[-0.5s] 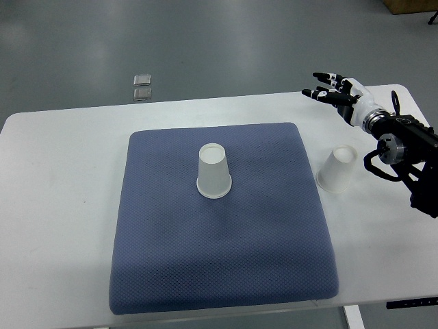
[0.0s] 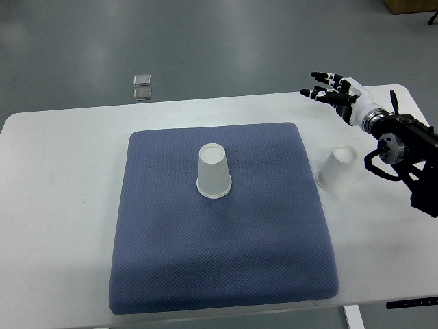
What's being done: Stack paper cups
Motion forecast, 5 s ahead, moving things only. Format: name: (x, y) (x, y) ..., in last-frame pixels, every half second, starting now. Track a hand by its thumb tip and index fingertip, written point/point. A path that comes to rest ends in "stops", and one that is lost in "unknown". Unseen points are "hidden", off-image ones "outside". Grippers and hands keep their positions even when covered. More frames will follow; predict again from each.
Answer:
white paper cup: (337, 169) (337, 169) (337, 169) (337, 169) (337, 169) (337, 169) (338, 168) (340, 166) (342, 164) (344, 162) (325, 143)
white and black robot hand: (301, 92)/(311, 74) (298, 92)/(308, 73) (295, 91)/(305, 73) (296, 99)/(300, 76) (303, 130)/(296, 102) (317, 155)/(302, 128) (335, 169)/(315, 145) (342, 167)/(322, 145) (348, 165)/(329, 145) (355, 162)/(337, 145) (337, 143)/(318, 123)

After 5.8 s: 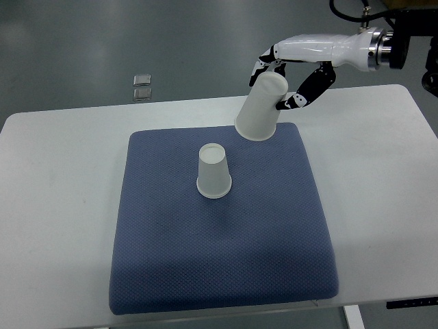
white paper cup: (261, 108) (227, 126) (216, 134) (221, 135) (214, 137) (214, 141) (214, 146) (214, 153) (214, 166) stops
white and black robot hand: (276, 107)/(250, 84) (241, 125)/(215, 105) (229, 133)/(203, 114) (232, 134)/(207, 116) (226, 136)/(201, 117) (225, 141)/(200, 122) (224, 145)/(200, 127) (228, 146)/(203, 126) (239, 140)/(211, 116) (272, 97)/(264, 68) (307, 89)/(315, 71)

